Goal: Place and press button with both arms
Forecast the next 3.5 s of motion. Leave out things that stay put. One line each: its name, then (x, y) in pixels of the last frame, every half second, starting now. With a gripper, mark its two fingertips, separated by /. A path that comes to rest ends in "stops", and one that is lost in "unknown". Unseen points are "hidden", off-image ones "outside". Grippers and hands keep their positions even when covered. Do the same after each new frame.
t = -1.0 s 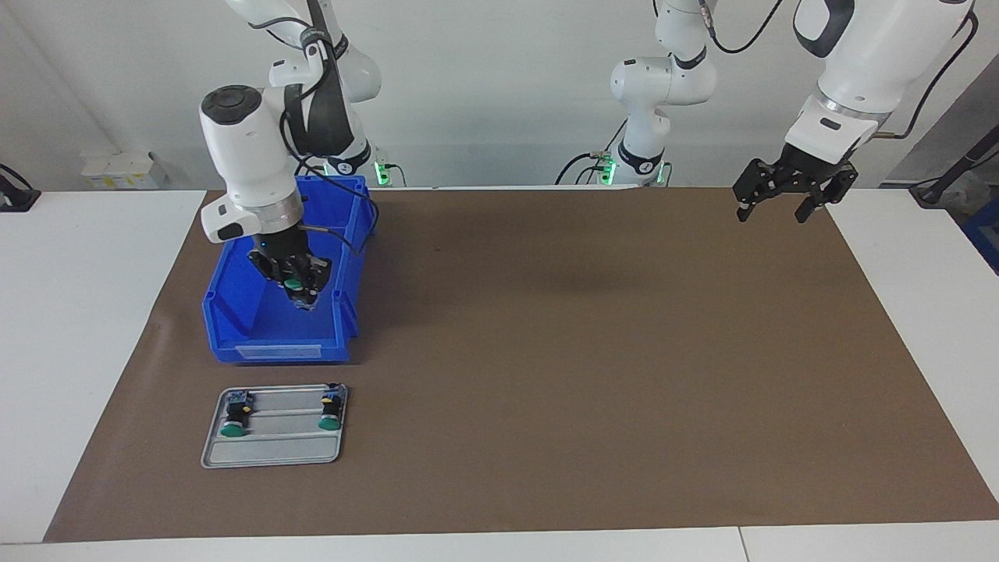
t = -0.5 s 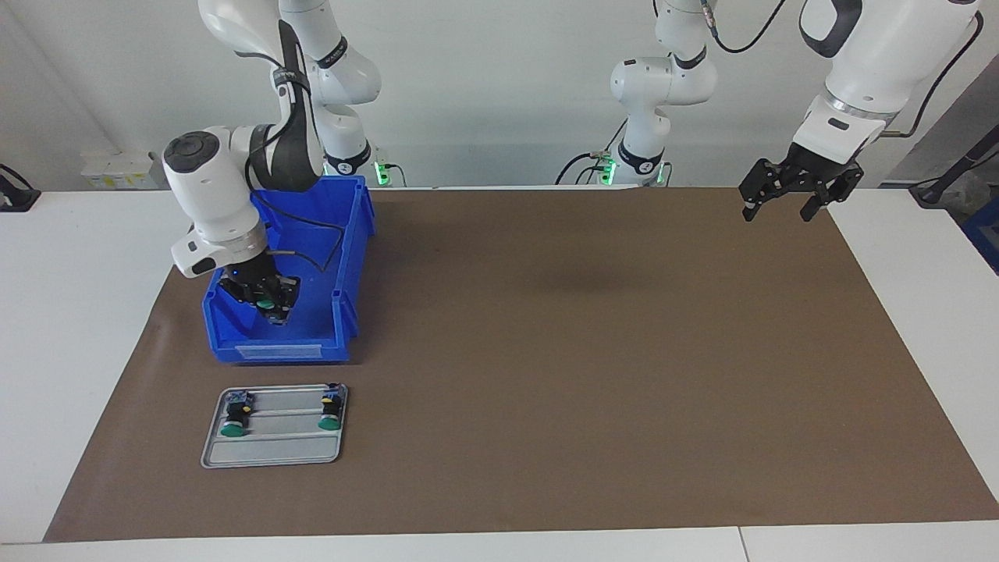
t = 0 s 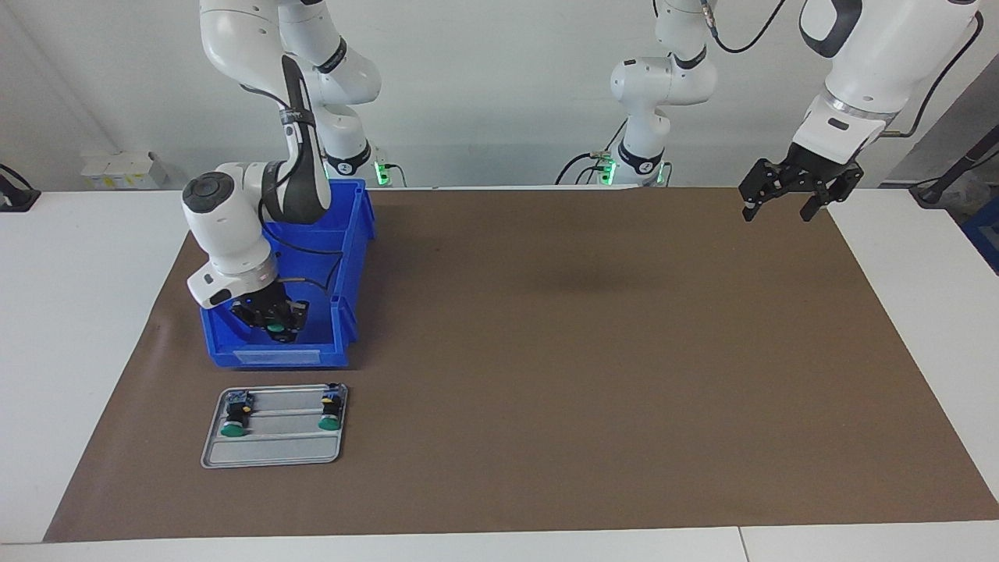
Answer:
robot's right gripper: (277, 337)/(293, 338) (280, 340)/(296, 341) (270, 339)/(303, 340) (251, 314)/(295, 316) (223, 251)/(275, 253) (202, 217)/(258, 219) (220, 218)/(276, 220) unknown

